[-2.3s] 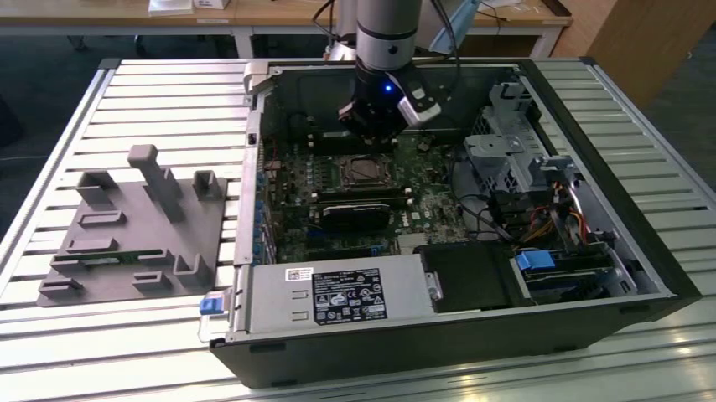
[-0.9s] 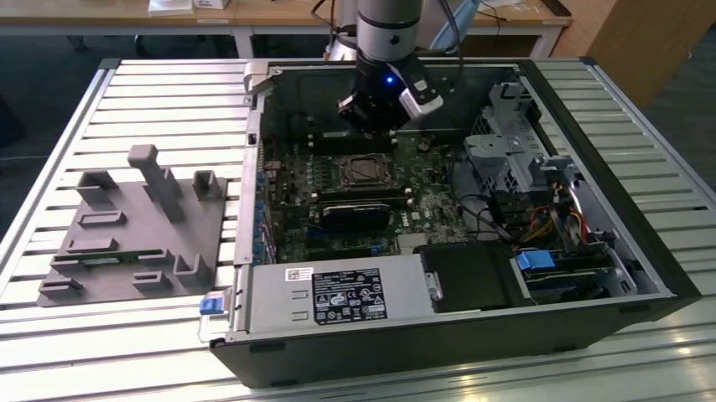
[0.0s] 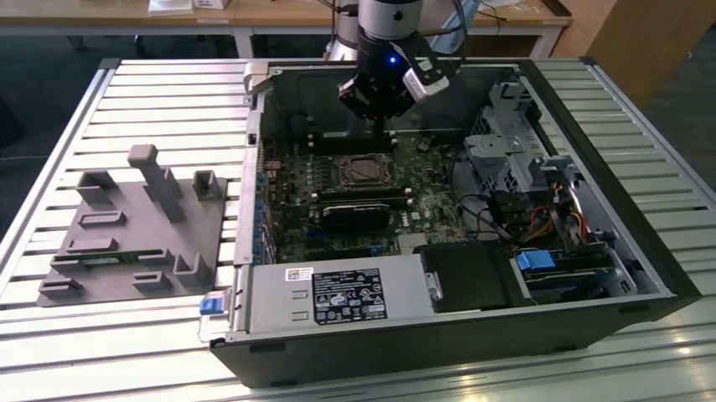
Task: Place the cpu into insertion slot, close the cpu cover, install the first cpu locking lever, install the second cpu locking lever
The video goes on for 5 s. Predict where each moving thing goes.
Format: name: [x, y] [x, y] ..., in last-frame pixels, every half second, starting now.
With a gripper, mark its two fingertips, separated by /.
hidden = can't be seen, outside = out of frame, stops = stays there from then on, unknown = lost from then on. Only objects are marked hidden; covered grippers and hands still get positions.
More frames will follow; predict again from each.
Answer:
gripper: [376, 141]/[376, 141] [377, 146]/[377, 146] [378, 150]/[378, 150] [379, 153]/[378, 153] [380, 157]/[379, 157] [380, 158]/[380, 158] [381, 164]/[381, 164] [382, 168]/[381, 168] [382, 169]/[382, 169] [380, 171]/[380, 171] [379, 175]/[379, 175]

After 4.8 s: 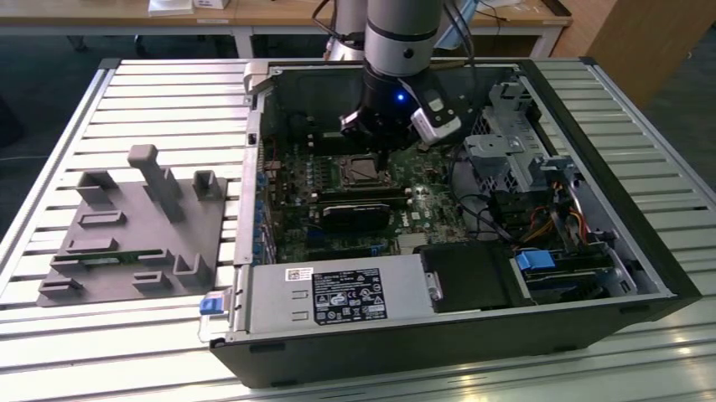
gripper: [380, 173]/[379, 173] [378, 176]/[378, 176] [373, 177]/[373, 177] [372, 176]/[372, 176] [373, 178]/[372, 178] [371, 180]/[371, 181] [364, 181]/[363, 181] [361, 184]/[360, 184] [359, 187]/[359, 187] stops

